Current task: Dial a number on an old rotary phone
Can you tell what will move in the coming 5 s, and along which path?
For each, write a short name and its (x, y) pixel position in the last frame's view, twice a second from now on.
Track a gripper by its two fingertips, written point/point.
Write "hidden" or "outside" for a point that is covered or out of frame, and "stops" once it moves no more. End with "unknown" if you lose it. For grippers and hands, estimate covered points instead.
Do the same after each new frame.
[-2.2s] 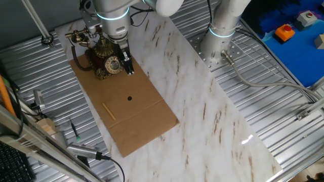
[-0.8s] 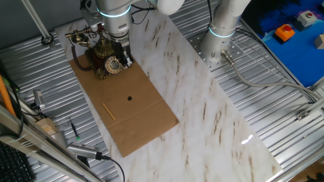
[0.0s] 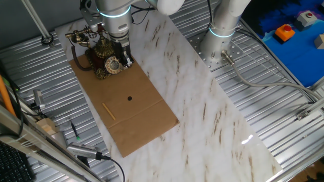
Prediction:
gripper: (125, 67)/(125, 67) (125, 67)/(125, 67) (125, 67)/(125, 67) (125, 67)/(125, 67) (125, 67)/(125, 67) (125, 67)/(125, 67) (125, 67)/(125, 67) (125, 67)/(125, 67) (125, 67)/(125, 67) (116, 70)/(116, 70) (98, 84)/(98, 84)

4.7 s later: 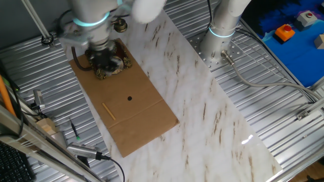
gripper: (107, 76)/(107, 76) (97, 90)/(97, 90) (103, 95)/(103, 95) (103, 95)/(103, 95) (102, 95)/(102, 95) (106, 96)/(101, 97) (106, 99)/(101, 100) (105, 105)/(100, 107) (107, 109)/(103, 111) stops

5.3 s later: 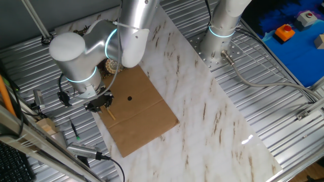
gripper: (107, 109)/(103, 111) (107, 110)/(103, 112) (107, 111)/(104, 113) (108, 111)/(104, 113) (108, 111)/(104, 113) (108, 111)/(104, 113) (111, 113)/(108, 115) stops

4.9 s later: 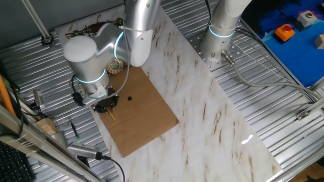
wooden stick: (109, 111) (110, 111) (110, 107) (110, 101) (110, 97) (110, 97) (111, 96) (116, 93) (122, 86) (126, 80) (125, 77)
gripper: (112, 111)/(108, 113) (111, 111)/(109, 112) (111, 110)/(110, 111) (111, 99)/(110, 99) (111, 97)/(110, 98) (111, 97)/(110, 97) (111, 96)/(110, 97) (120, 87)/(119, 88) (125, 82)/(124, 82) (125, 82)/(123, 83) (125, 79)/(123, 80)

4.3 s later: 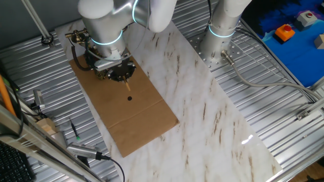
wooden stick: (126, 81) (126, 78) (125, 75) (125, 73) (125, 71) (124, 70) (122, 70) (120, 69) (117, 68) stops
gripper: (125, 82)/(124, 82) (125, 82)/(123, 83) (125, 79)/(123, 79) (125, 73)/(124, 73) (125, 71)/(123, 72) (124, 71)/(123, 72) (125, 71)/(123, 72) (124, 71)/(123, 71) (118, 69)/(116, 69) (115, 68)/(113, 68) (115, 67)/(113, 67)

